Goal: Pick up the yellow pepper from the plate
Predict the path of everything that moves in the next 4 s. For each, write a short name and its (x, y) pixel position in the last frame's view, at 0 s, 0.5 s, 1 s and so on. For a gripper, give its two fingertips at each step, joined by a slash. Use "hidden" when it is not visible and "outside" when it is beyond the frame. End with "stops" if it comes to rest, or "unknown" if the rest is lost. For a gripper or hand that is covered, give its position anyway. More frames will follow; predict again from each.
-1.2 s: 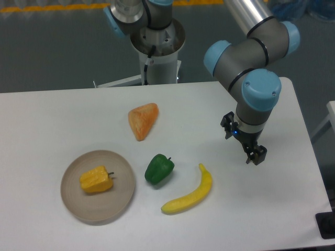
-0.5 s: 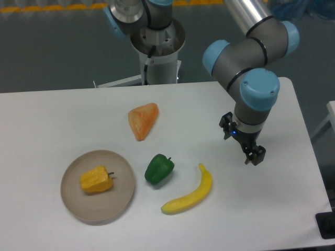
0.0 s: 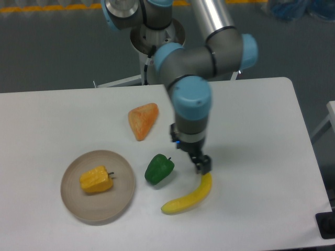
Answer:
yellow bell pepper: (96, 180) (96, 180) (96, 180) (96, 180) (96, 180) (98, 180) (144, 171) (201, 146) (226, 139)
gripper: (201, 171)/(183, 148) (142, 180)/(126, 158) (113, 188)/(100, 166) (106, 185)/(94, 163) (105, 188)/(94, 168) (101, 183)/(98, 176) (151, 174)/(145, 168) (211, 144)/(206, 139) (237, 138)/(232, 132)

